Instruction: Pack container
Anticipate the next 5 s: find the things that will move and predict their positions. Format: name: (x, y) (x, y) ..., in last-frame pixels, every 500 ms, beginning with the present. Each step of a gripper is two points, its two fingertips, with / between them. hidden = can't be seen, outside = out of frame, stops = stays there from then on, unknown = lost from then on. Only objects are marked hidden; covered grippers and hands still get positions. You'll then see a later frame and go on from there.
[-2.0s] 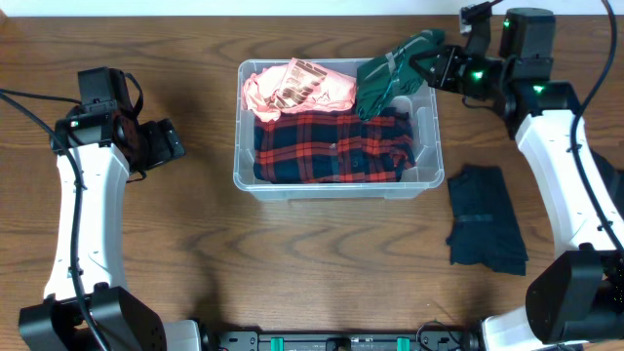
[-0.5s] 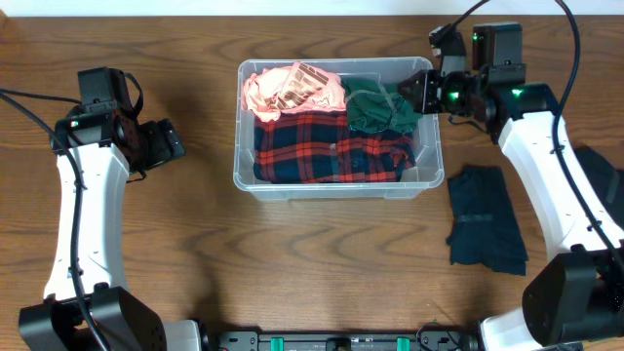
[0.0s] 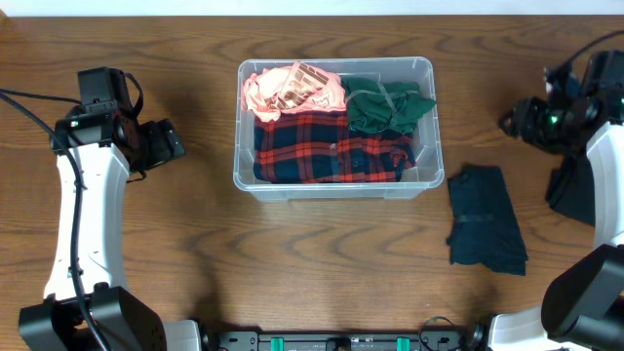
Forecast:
navy folded garment: (485, 220) (485, 220) (484, 222) (486, 216) (513, 163) (500, 102) (436, 57) (333, 85) (311, 107) (289, 130) (284, 135)
robot's right gripper: (500, 121)/(522, 131) (506, 183)/(539, 200) (494, 197)/(526, 211) (494, 206)/(497, 208) (509, 164)/(509, 164) (507, 77)/(507, 77) (431, 24)/(431, 24) (318, 69)/(318, 69) (289, 85)/(289, 85) (276, 91)/(300, 116) (292, 94)/(293, 94)

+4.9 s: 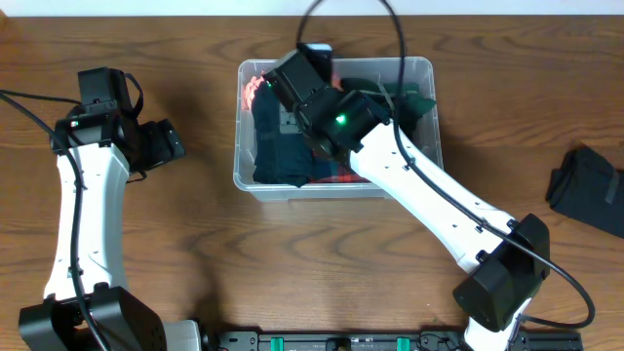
black folded garment: (594, 192) (594, 192) (594, 192) (594, 192) (594, 192) (594, 192) (594, 192) (594, 192) (592, 187) (528, 129) (451, 115)
robot's right gripper: (290, 99)/(309, 97) (284, 99)/(284, 99) (294, 124)/(294, 124) (344, 69)/(375, 62) (559, 91)/(615, 123) (619, 155)/outside outside (610, 195)/outside (622, 205)/(622, 205) (552, 137)/(553, 137) (531, 65)/(531, 66)

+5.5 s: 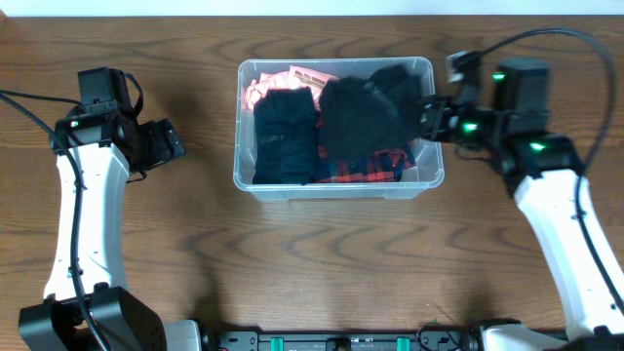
black folded garment: (371, 112) (370, 148) stops
robot's right gripper: (398, 111)/(398, 112) (399, 144)/(403, 146) (399, 107)/(418, 108) (362, 130)/(362, 130) (348, 146)/(348, 146) (360, 145)/(360, 145) (372, 165)/(372, 165) (364, 170)/(364, 170) (362, 148)/(387, 142) (444, 109)/(495, 115) (477, 108)/(533, 119)

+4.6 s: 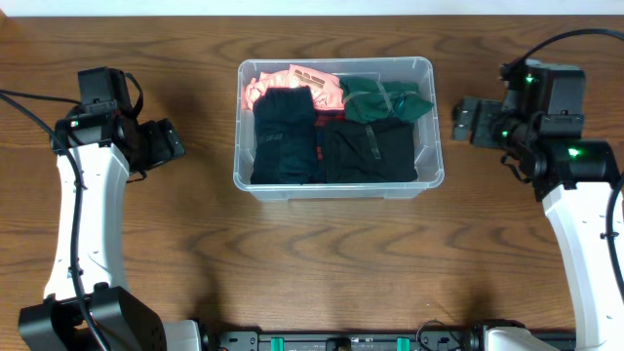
robot's left gripper: (124, 165)/(172, 146) (124, 165)/(172, 146) (118, 154)/(170, 134) (139, 130)/(197, 120) (155, 180)/(207, 172) (161, 193)/(210, 186) (161, 200)/(210, 193) stops
robot's right gripper: (459, 109)/(512, 117) (478, 108)/(533, 119) (478, 108)/(534, 119) (478, 108)/(534, 119) (478, 108)/(534, 119) (478, 108)/(534, 119) (478, 108)/(534, 119) (478, 108)/(534, 119) (478, 108)/(534, 119) (479, 107)/(536, 118) (492, 132)/(551, 141)

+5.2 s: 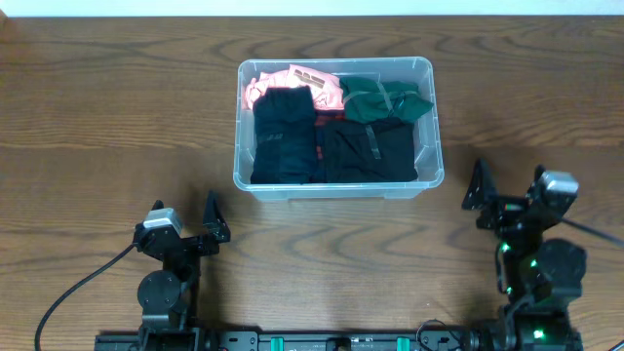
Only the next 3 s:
robot's right gripper: (480, 162)/(534, 170) (465, 190)/(513, 198) (462, 194)/(516, 195) stops

